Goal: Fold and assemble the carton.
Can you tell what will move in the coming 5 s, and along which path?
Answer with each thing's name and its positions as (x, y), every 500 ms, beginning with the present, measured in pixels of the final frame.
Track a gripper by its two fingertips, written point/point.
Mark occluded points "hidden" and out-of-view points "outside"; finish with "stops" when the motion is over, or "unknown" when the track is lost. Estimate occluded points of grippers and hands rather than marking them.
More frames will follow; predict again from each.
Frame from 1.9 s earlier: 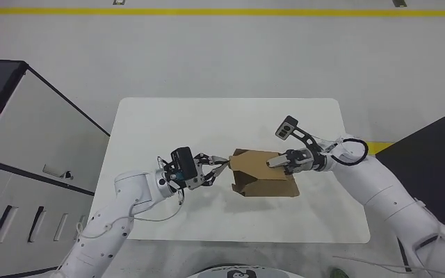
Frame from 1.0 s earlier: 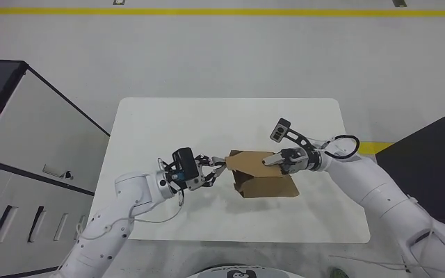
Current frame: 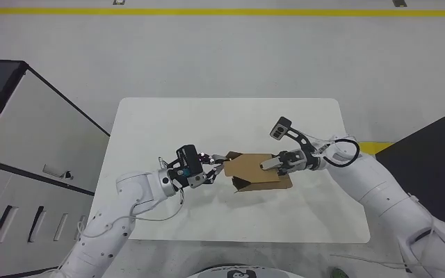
brown cardboard carton: (258, 172) (261, 167) (263, 165) (261, 170) (259, 170) (259, 173) (259, 176) (261, 175) (264, 172) (263, 164) (260, 160)
robot's left gripper: (230, 159)/(230, 160) (228, 158)/(229, 158) (227, 163)/(227, 163) (239, 175)/(239, 175) (239, 175)/(239, 175) (235, 170)/(236, 170) (241, 176)/(241, 176) (241, 174)/(241, 174) (234, 168)/(234, 169) (223, 160)/(223, 160) (224, 166)/(224, 167)
robot's right gripper: (260, 169)/(260, 169) (265, 166)/(265, 166) (269, 163)/(268, 163) (262, 168)/(262, 168) (260, 170)/(259, 170) (260, 170)/(260, 170) (258, 171)/(258, 171) (259, 172)/(259, 172) (265, 169)/(265, 169) (271, 161)/(270, 161) (262, 162)/(261, 162)

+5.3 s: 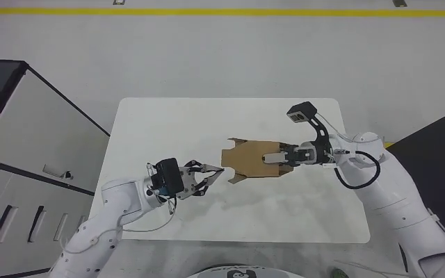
brown cardboard carton: (258, 159) (261, 150) (261, 154) (260, 162) (258, 166) (258, 168) (259, 168) (265, 166) (269, 164) stops
robot's left gripper: (224, 168)/(224, 169) (231, 179)/(231, 179) (242, 173)/(242, 174) (242, 172)/(242, 173) (243, 176)/(244, 176) (244, 175)/(244, 176) (247, 179)/(247, 179) (238, 169)/(238, 169) (231, 159)/(231, 159) (227, 156)/(227, 157) (225, 157)/(225, 157)
robot's right gripper: (261, 160)/(261, 160) (269, 148)/(269, 148) (266, 156)/(266, 156) (264, 164)/(264, 164) (261, 167)/(261, 167) (263, 167)/(262, 167) (261, 168)/(261, 168) (268, 165)/(267, 165) (275, 165)/(275, 165) (280, 157)/(280, 157) (276, 152)/(276, 153)

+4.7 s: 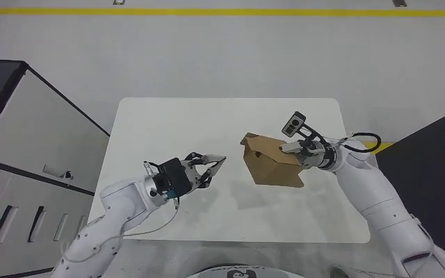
brown cardboard carton: (272, 161) (268, 164) (266, 168) (265, 172) (266, 174) (267, 175) (267, 172) (268, 172) (268, 174) stops
robot's left gripper: (226, 156)/(226, 157) (225, 155)/(225, 155) (225, 149)/(225, 150) (241, 156)/(241, 156) (254, 158)/(254, 158) (267, 160)/(267, 161) (240, 144)/(241, 144) (235, 149)/(235, 149) (245, 161)/(245, 161) (250, 163)/(250, 164) (251, 162)/(251, 163)
robot's right gripper: (278, 152)/(278, 153) (272, 155)/(271, 156) (269, 156)/(269, 156) (267, 161)/(267, 161) (265, 164)/(265, 164) (264, 166)/(264, 166) (270, 160)/(270, 161) (271, 160)/(271, 160) (271, 161)/(271, 162) stops

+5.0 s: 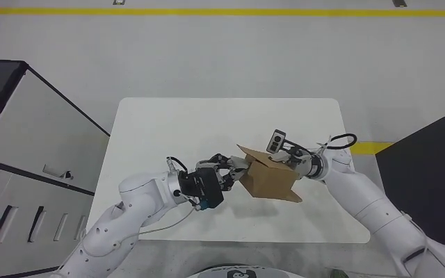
robot's left gripper: (251, 162)/(251, 163) (255, 164)/(255, 164) (254, 163)/(254, 164) (245, 154)/(246, 154) (245, 160)/(246, 160) (254, 164)/(254, 164) (254, 165)/(254, 165) (260, 172)/(260, 172) (261, 172)/(261, 172) (263, 175)/(263, 175) (264, 177)/(264, 178)

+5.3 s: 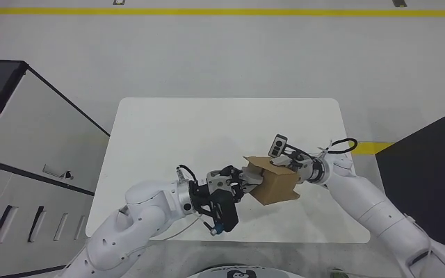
robot's left gripper: (263, 175)/(263, 176) (263, 177)/(263, 177) (261, 175)/(261, 176) (263, 175)/(263, 175) (255, 167)/(255, 167) (245, 154)/(245, 155) (255, 159)/(255, 159) (259, 159)/(259, 160) (260, 167)/(260, 168) stops

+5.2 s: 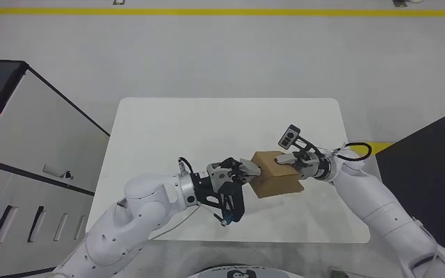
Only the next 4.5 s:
brown cardboard carton: (275, 174) (277, 174) (278, 174) (276, 173) (275, 172) (275, 170) (276, 164) (280, 156) (288, 145) (286, 140)
robot's left gripper: (260, 167)/(260, 167) (265, 175)/(265, 176) (268, 176)/(268, 176) (269, 175)/(269, 175) (261, 163)/(261, 163) (250, 151)/(253, 160) (216, 125)/(237, 179) (203, 126)/(222, 183) (194, 133)/(210, 187) (193, 136)/(204, 191)
robot's right gripper: (274, 164)/(273, 164) (277, 164)/(277, 164) (277, 164)/(276, 164) (275, 164)/(274, 165) (276, 162)/(276, 163) (277, 162)/(277, 163) (278, 163)/(277, 163) (275, 157)/(275, 157) (276, 155)/(276, 154) (270, 153)/(270, 152)

